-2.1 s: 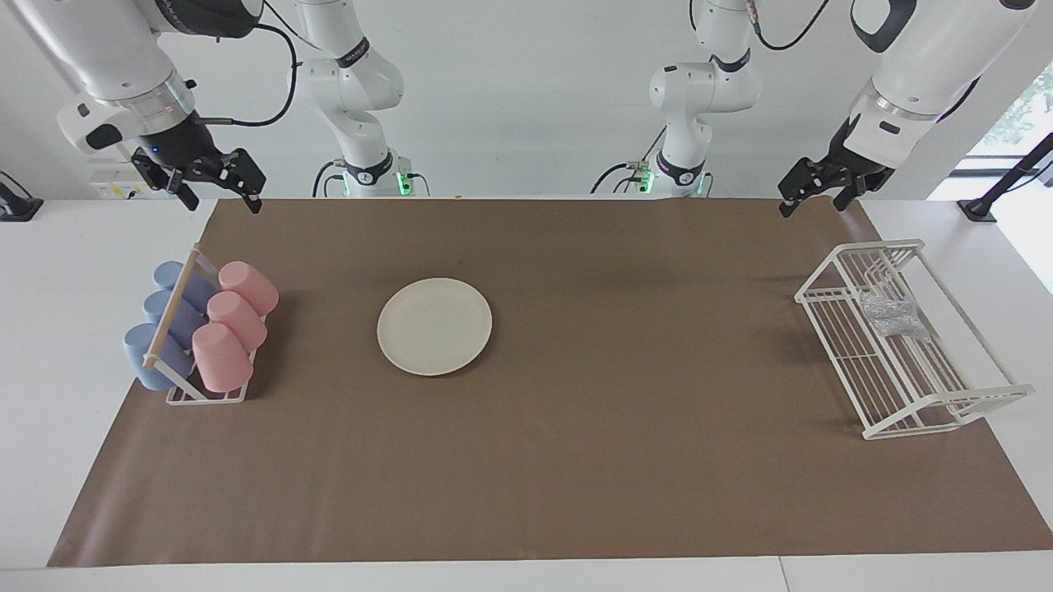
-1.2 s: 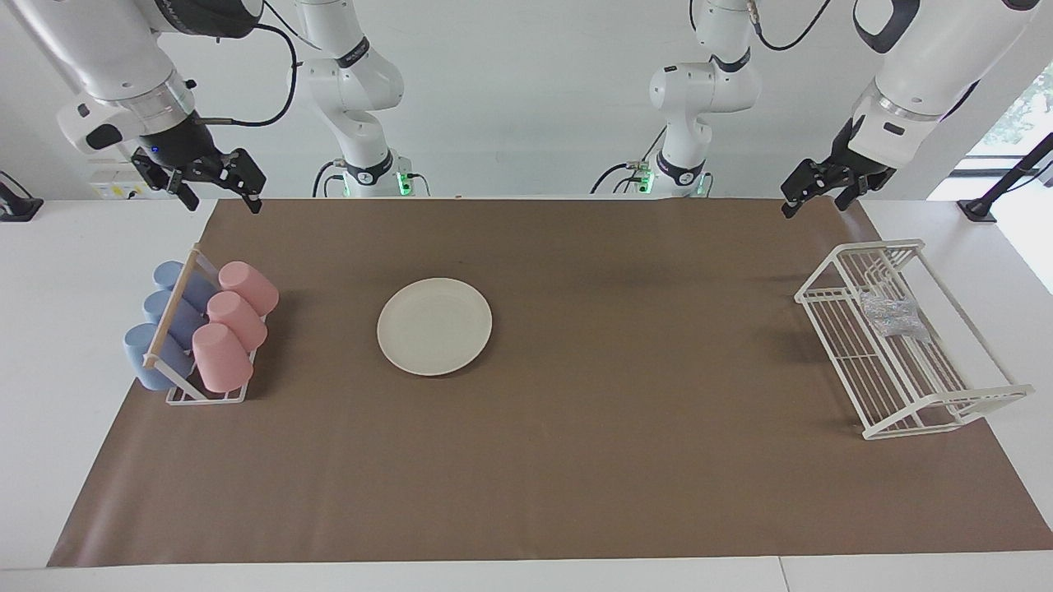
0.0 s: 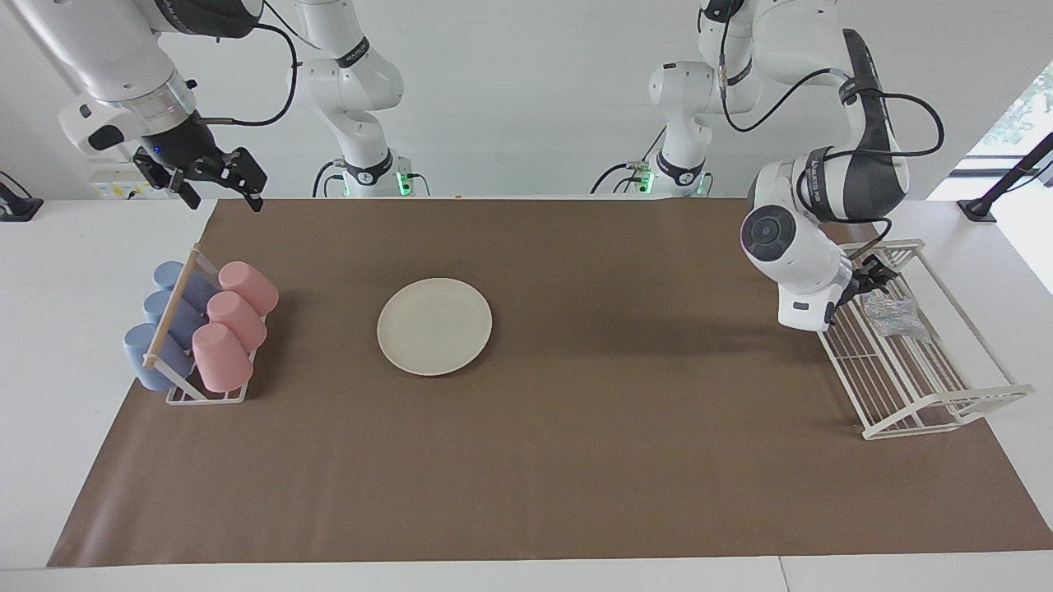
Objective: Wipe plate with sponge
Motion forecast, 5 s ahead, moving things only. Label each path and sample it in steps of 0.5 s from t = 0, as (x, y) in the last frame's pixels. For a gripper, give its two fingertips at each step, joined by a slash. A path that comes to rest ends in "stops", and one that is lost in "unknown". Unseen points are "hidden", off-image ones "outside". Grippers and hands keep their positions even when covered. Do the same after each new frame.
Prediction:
silver mesh sponge: (893, 316) (893, 316) (899, 314) (908, 310) (916, 305) (834, 281) (764, 249) (690, 235) (643, 230) (615, 226) (580, 216)
robot's left gripper: (833, 318)/(882, 288) (846, 326)/(895, 298) (865, 320)/(884, 309) (876, 315)/(878, 313) (893, 298)/(896, 296) (829, 266)/(832, 265) (768, 237)/(770, 237) (702, 219)/(703, 219) (661, 213)/(662, 214) (631, 211)/(631, 213) (598, 200)/(598, 202)
robot's right gripper: (198, 205)/(257, 208) (203, 201)/(261, 204) (196, 194)/(251, 200) (267, 182)/(304, 212) (377, 169)/(392, 208) (441, 152)/(451, 191) (509, 169)/(520, 207) (534, 188)/(544, 226) stops

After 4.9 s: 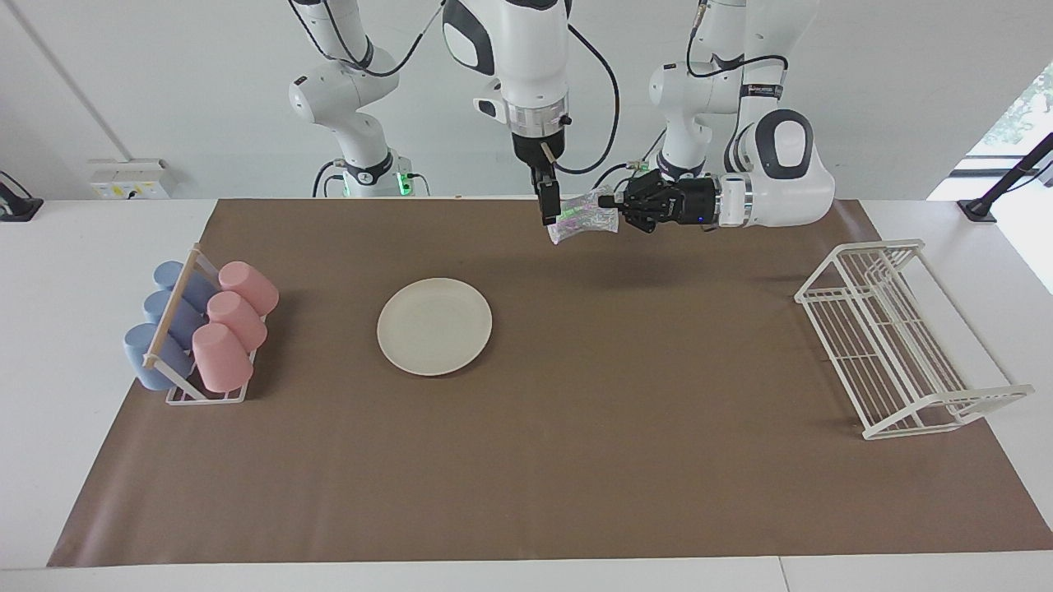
silver mesh sponge: (582, 217) (568, 209) (568, 209) (568, 209) (568, 209) (566, 209) (537, 220) (476, 258) (449, 293) (439, 307) (449, 312)
robot's left gripper: (602, 202)/(601, 204) (588, 195)/(588, 197) (589, 195)/(589, 197) (589, 195)/(589, 197) (589, 195)/(589, 197) (586, 192)/(586, 194) (594, 179)/(591, 208) (638, 191)/(640, 221) (680, 205)/(701, 224) (739, 207)/(780, 212) (775, 195)/(825, 192)
robot's right gripper: (539, 187)/(549, 224) (539, 186)/(550, 224) (554, 185)/(565, 222) (562, 190)/(574, 226) (560, 191)/(571, 222) (562, 209)/(564, 215) (539, 220)/(540, 224) (471, 262)/(471, 267) (445, 297)/(445, 301) (435, 313)/(435, 317) (444, 315)/(444, 319)

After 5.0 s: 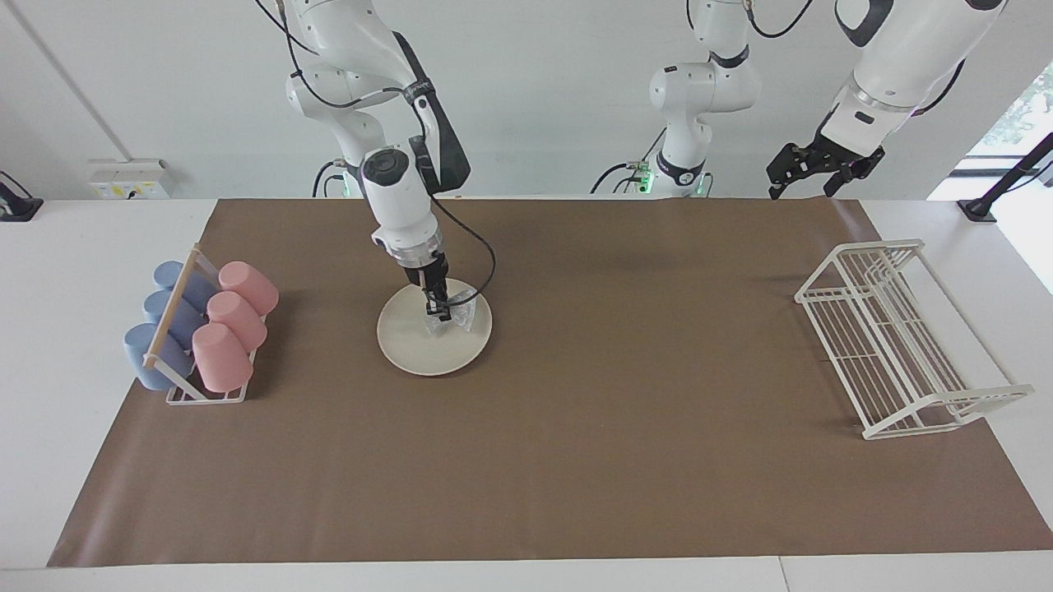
silver mesh sponge: (451, 312) (459, 320) (434, 328) (426, 329) (456, 318) (457, 318) (421, 330) (469, 312) (469, 306) (477, 259) (509, 215)
robot's left gripper: (776, 194)/(827, 191) (782, 194)/(833, 189) (783, 194)/(834, 189) (783, 194)/(834, 189) (783, 194)/(834, 189) (783, 194)/(834, 189) (783, 194)/(833, 189) (781, 194)/(832, 190) (782, 194)/(833, 189) (769, 190)/(810, 192) (708, 186)/(729, 202)
robot's right gripper: (447, 316)/(447, 320) (456, 323)/(456, 327) (429, 332)/(429, 336) (416, 334)/(416, 338) (458, 319)/(458, 323) (451, 322)/(451, 326) (419, 333)/(418, 337) (467, 315)/(467, 319) (463, 309)/(463, 313) (471, 262)/(472, 267) (510, 214)/(510, 219)

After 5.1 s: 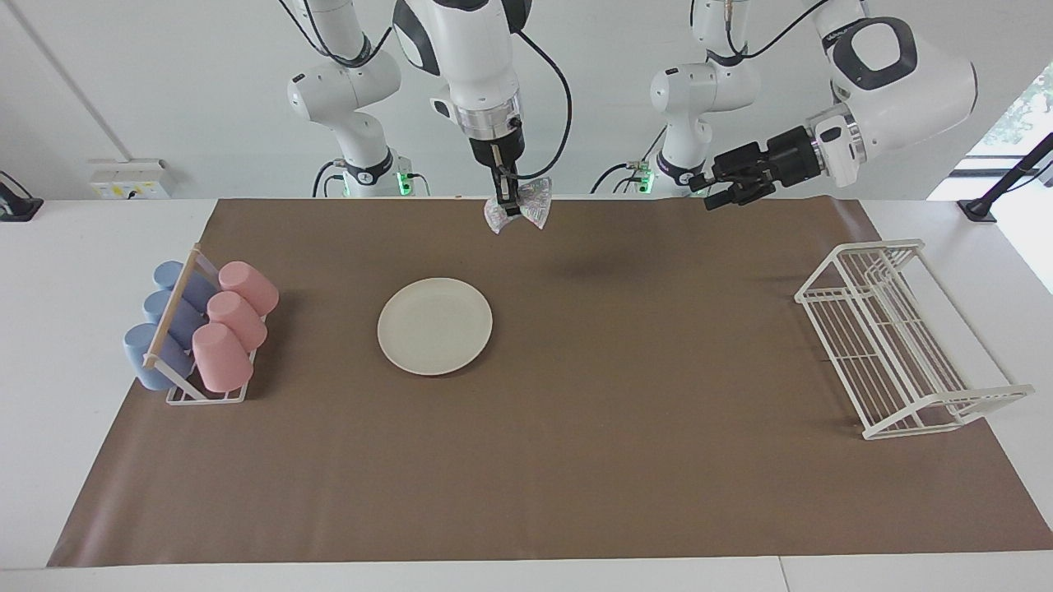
silver mesh sponge: (517, 206) (520, 209) (519, 210) (517, 211) (517, 212) (517, 212) (518, 212) (545, 224) (624, 241) (710, 251) (804, 252)
robot's left gripper: (695, 186)/(710, 203) (614, 179)/(620, 206) (560, 203)/(565, 227) (529, 192)/(539, 217) (533, 192)/(545, 215) (534, 203)/(535, 205) (534, 202)/(535, 203) (559, 214)/(560, 215) (638, 230)/(640, 231) (712, 236)/(714, 236) (796, 223)/(800, 222)
robot's right gripper: (513, 210)/(514, 215) (517, 214)/(517, 218) (516, 214)/(516, 219) (514, 215)/(515, 220) (513, 216)/(513, 221) (513, 217)/(513, 222) (492, 207)/(496, 232) (337, 194)/(359, 233) (249, 193)/(293, 209) (240, 201)/(293, 205) (239, 198)/(294, 199)

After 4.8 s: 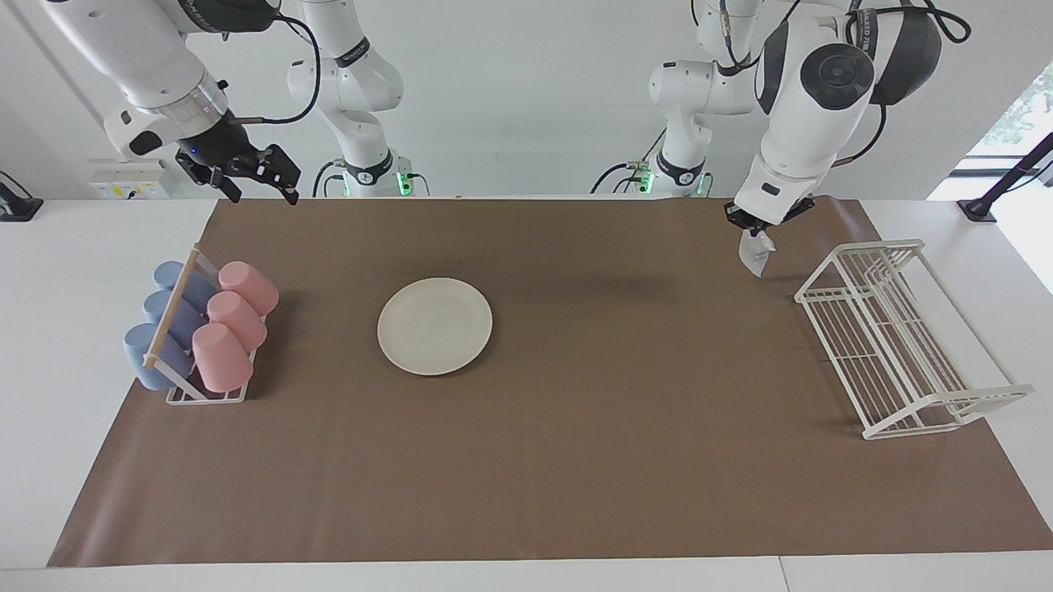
silver mesh sponge: (757, 250) (867, 255) (893, 287) (909, 304) (903, 316) stops
robot's left gripper: (756, 231)/(759, 230) (853, 230)/(856, 229) (879, 277)/(881, 276) (895, 300)/(897, 298) (881, 314)/(884, 312) (869, 324)/(879, 318) (845, 334)/(891, 306) (831, 318)/(882, 289) (818, 255)/(865, 234) (795, 202)/(846, 194) (772, 209)/(821, 205)
robot's right gripper: (240, 199)/(294, 201) (241, 214)/(299, 212) (227, 224)/(285, 222) (214, 229)/(272, 226) stops

